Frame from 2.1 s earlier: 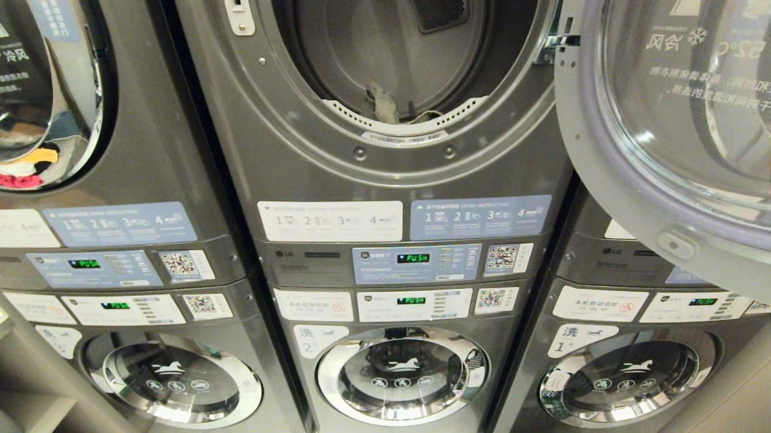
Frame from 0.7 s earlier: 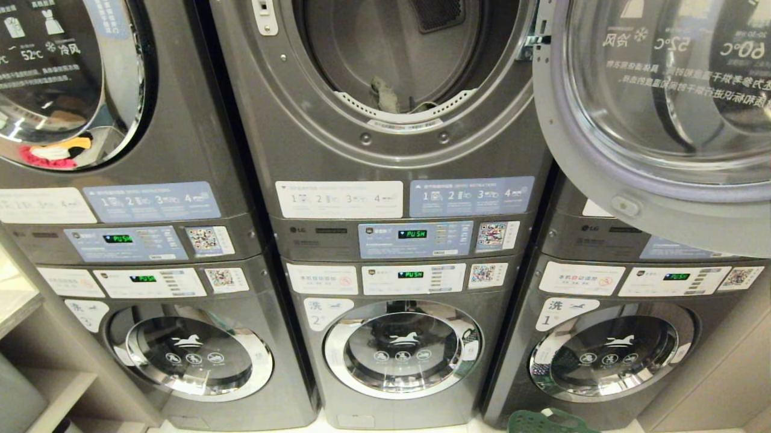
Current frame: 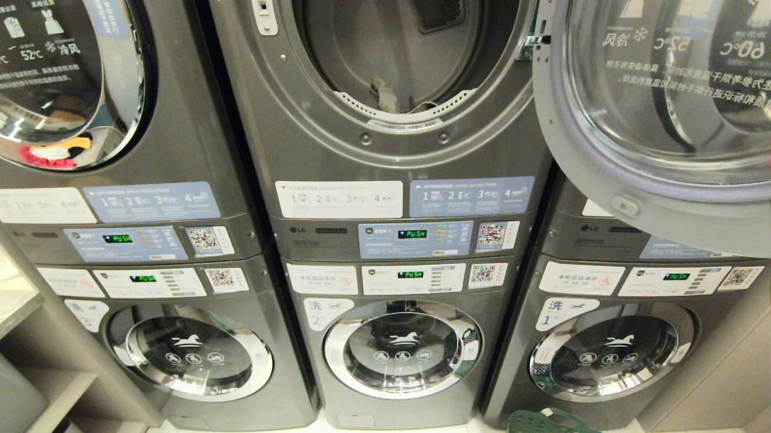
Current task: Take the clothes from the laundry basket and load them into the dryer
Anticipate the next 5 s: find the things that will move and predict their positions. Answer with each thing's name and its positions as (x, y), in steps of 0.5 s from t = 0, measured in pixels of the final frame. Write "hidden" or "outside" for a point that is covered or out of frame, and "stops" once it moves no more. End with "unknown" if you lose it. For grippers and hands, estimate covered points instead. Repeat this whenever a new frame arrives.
round glass dryer door: (687, 58) (689, 60) (687, 58) (686, 58) (680, 56) (666, 54) (642, 50) (579, 46) (456, 37) (409, 25) (417, 28)
robot's right gripper: outside outside outside outside outside outside outside outside (411, 33) (320, 118) outside

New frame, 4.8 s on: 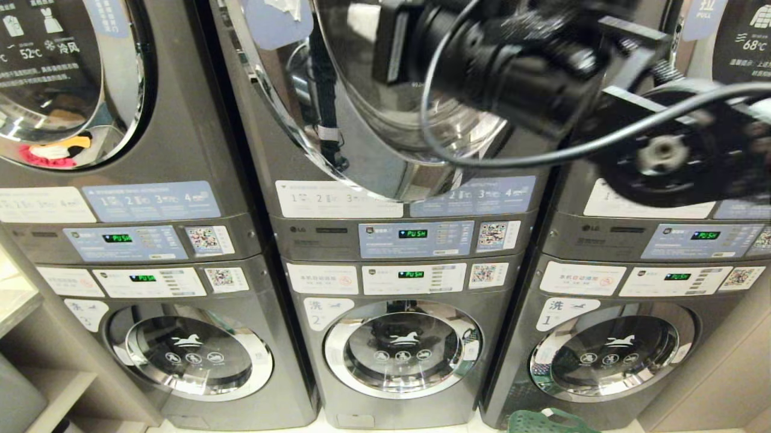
round glass dryer door: (412, 26) (426, 30) (436, 32) (438, 32) (438, 32) (417, 28) (402, 21) (403, 15) stops
robot's right gripper: (375, 23) outside outside outside outside outside (277, 197) (441, 19) outside outside outside

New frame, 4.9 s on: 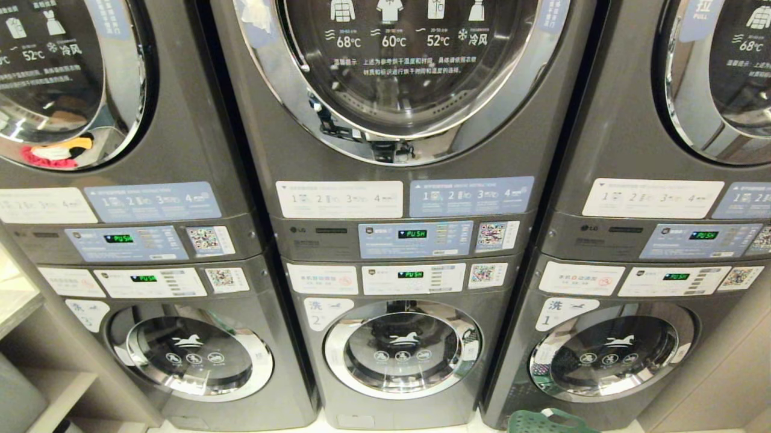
round glass dryer door: (404, 14) (404, 14) (404, 14) (404, 14) (403, 14) (385, 14) (329, 14) (298, 14) (277, 14) (263, 16) (258, 17)

